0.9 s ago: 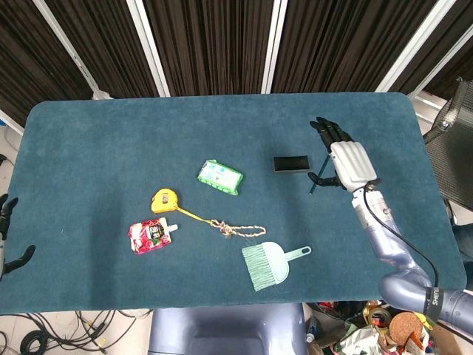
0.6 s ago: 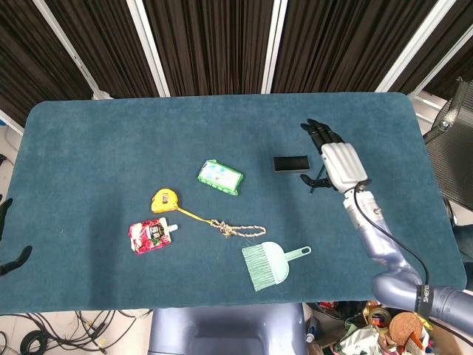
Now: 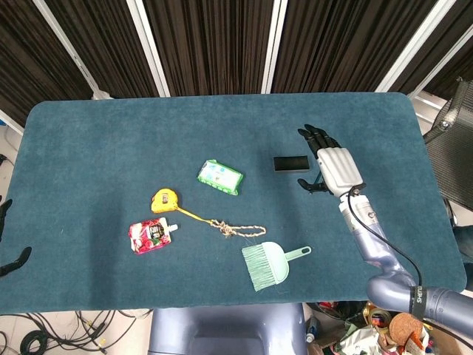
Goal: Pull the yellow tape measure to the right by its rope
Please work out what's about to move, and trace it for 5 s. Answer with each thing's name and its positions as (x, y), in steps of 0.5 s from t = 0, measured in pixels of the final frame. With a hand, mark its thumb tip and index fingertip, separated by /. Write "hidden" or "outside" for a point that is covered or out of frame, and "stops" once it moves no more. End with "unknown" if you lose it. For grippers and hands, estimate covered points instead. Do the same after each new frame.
yellow tape measure: (165, 200) (165, 200) (165, 200) (165, 200) (165, 200) (165, 200) (165, 200) (165, 200) (165, 200) (197, 208) (266, 213)
beige knotted rope: (236, 229) (236, 229) (236, 229) (236, 229) (236, 229) (236, 229) (236, 230) (234, 232) (237, 228) (276, 212) (347, 200)
right robot hand: (298, 180)/(298, 130) (289, 218)/(289, 170) (270, 236)/(267, 202) (267, 236)/(263, 217) (266, 234)/(263, 221) (264, 233)/(262, 223) (263, 233)/(262, 226) (261, 234)/(261, 229) (266, 233)/(266, 228) (308, 214)/(309, 210) (381, 198)/(383, 194)

